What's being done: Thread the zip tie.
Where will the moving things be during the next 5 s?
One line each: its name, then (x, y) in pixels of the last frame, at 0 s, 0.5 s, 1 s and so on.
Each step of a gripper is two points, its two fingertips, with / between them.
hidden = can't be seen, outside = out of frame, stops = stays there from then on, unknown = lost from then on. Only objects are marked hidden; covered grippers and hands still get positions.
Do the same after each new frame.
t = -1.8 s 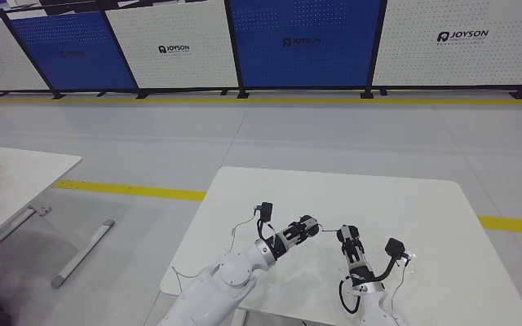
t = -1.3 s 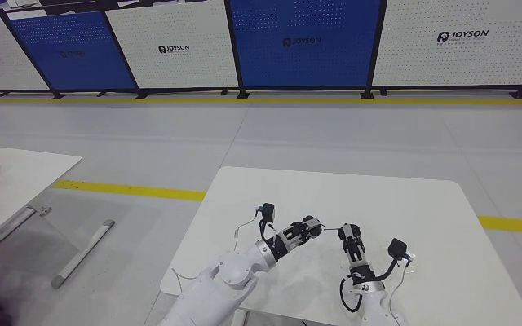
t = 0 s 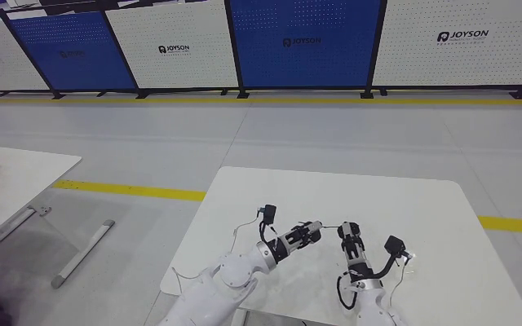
black zip tie: (331, 227) (330, 227) (330, 228) (329, 230) (329, 229) (329, 229) (329, 229) (327, 225) (321, 210) (318, 199) (324, 208)
robot's left gripper: (318, 226)/(322, 221) (320, 227)/(322, 224) (322, 227)/(322, 227) (323, 229)/(323, 229) (316, 231)/(322, 222) (319, 226)/(319, 225) (321, 227)/(321, 227) (318, 222)/(318, 222) (308, 205)/(308, 205) (301, 200)/(301, 200) (308, 210)/(308, 209)
robot's right gripper: (344, 222)/(345, 222) (343, 222)/(343, 222) (342, 223)/(342, 223) (338, 223)/(338, 223) (342, 223)/(342, 224) (341, 224)/(341, 224) (340, 223)/(340, 223) (335, 220)/(340, 224) (334, 224)/(347, 233) (322, 230)/(354, 231) (318, 234)/(353, 233)

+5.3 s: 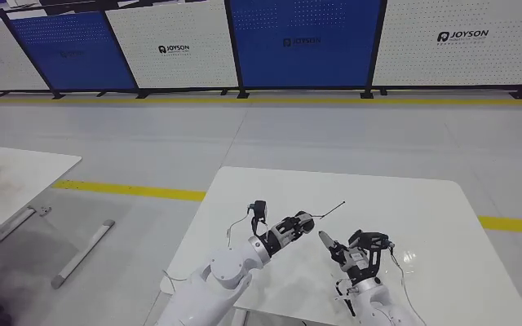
black zip tie: (328, 214) (334, 221) (337, 223) (334, 226) (336, 224) (336, 224) (336, 224) (336, 223) (334, 223) stops
robot's left gripper: (311, 214)/(311, 213) (318, 220)/(318, 220) (320, 223)/(320, 223) (321, 226)/(321, 226) (321, 225)/(321, 225) (319, 221)/(319, 221) stops
robot's right gripper: (319, 233)/(354, 233) (320, 228)/(335, 227) (319, 226)/(333, 225) (322, 225)/(329, 225) (325, 226)/(326, 226) (324, 227)/(325, 227) (323, 227)/(333, 226) (321, 226)/(333, 225) (327, 225)/(328, 225) (325, 227)/(325, 227) (325, 229)/(326, 229)

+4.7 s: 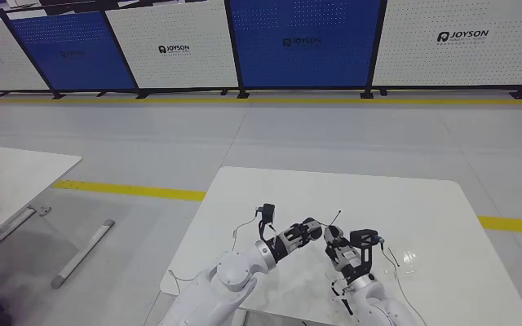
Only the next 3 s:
black zip tie: (331, 222) (329, 222) (325, 222) (321, 221) (309, 214) (298, 208) (290, 203)
robot's left gripper: (320, 221)/(320, 221) (320, 219)/(320, 219) (318, 217)/(318, 217) (318, 216)/(318, 216) (307, 206)/(307, 206) (286, 200)/(286, 199) (283, 200)/(283, 200)
robot's right gripper: (325, 228)/(326, 228) (325, 229)/(325, 229) (324, 230)/(325, 230) (324, 231)/(324, 231) (328, 223)/(340, 222) (412, 229)/(435, 234) (433, 235)/(453, 243)

